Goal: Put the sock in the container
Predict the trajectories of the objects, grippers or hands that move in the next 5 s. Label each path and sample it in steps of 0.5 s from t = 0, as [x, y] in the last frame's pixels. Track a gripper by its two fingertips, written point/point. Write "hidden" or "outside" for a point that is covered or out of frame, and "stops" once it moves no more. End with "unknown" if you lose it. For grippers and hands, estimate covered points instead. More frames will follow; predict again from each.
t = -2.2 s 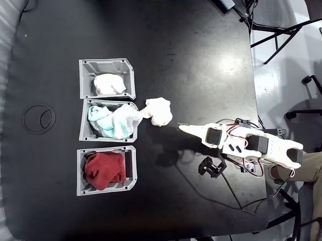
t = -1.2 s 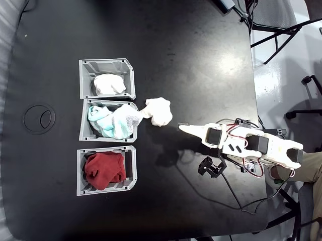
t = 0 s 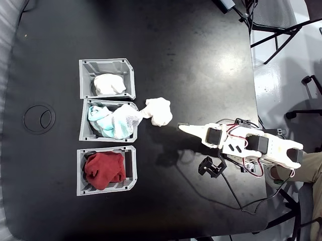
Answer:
gripper: [181, 128]/[181, 128] [181, 128]/[181, 128] [181, 128]/[181, 128] [193, 129]/[193, 129] [195, 126]/[195, 126] [165, 110]/[165, 109] [155, 109]/[155, 108] [159, 111]/[155, 97] [156, 107]/[151, 88] [158, 109]/[153, 92] [157, 107]/[155, 99]

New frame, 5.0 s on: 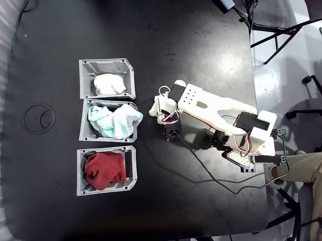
white sock: [162, 110] [165, 106] [168, 92] [147, 77] [119, 62] [112, 65] [108, 68] [103, 74] [105, 75] [114, 75] [118, 76]
gripper: [157, 107]/[155, 99] [156, 105]/[155, 103] [156, 87]/[156, 84] [140, 67]/[140, 64] [108, 58]/[108, 55] [97, 61]/[98, 58] [98, 65]/[98, 62] [97, 64]/[97, 47] [101, 68]/[101, 49] [114, 78]/[111, 60] [127, 87]/[124, 71]

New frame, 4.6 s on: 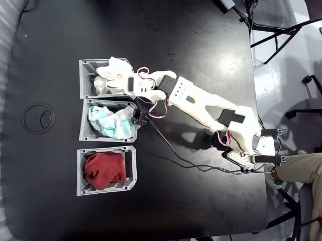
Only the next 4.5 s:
gripper: [115, 79]/[113, 61] [129, 88]/[125, 72] [123, 86]/[119, 68] [143, 112]/[143, 112] [225, 154]/[225, 154] [222, 151]/[222, 151] [198, 138]/[198, 138] [186, 134]/[186, 134] [182, 134]/[182, 134] [182, 134]/[182, 134]

